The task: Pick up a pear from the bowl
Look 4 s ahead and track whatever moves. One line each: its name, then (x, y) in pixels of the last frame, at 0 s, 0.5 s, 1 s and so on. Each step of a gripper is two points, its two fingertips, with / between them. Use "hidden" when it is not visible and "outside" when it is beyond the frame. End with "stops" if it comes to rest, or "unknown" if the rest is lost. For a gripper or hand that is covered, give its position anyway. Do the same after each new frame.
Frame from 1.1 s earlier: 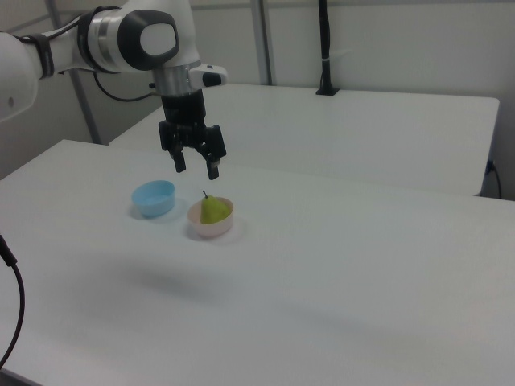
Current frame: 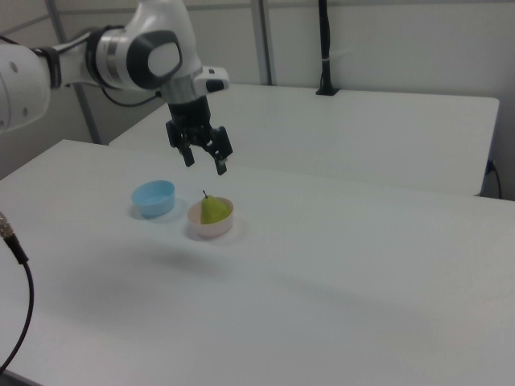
green pear: (214, 212) (214, 212) (211, 204) (207, 193) (204, 185) (204, 208) (208, 224) (213, 237) (218, 249)
gripper: (222, 172)/(193, 165) (225, 196)/(197, 190) (223, 212)/(197, 207) (221, 213)/(203, 210) (211, 182)/(194, 179) (216, 203)/(196, 200) (227, 236)/(207, 233) (233, 246)/(213, 243) (240, 246)/(210, 242)

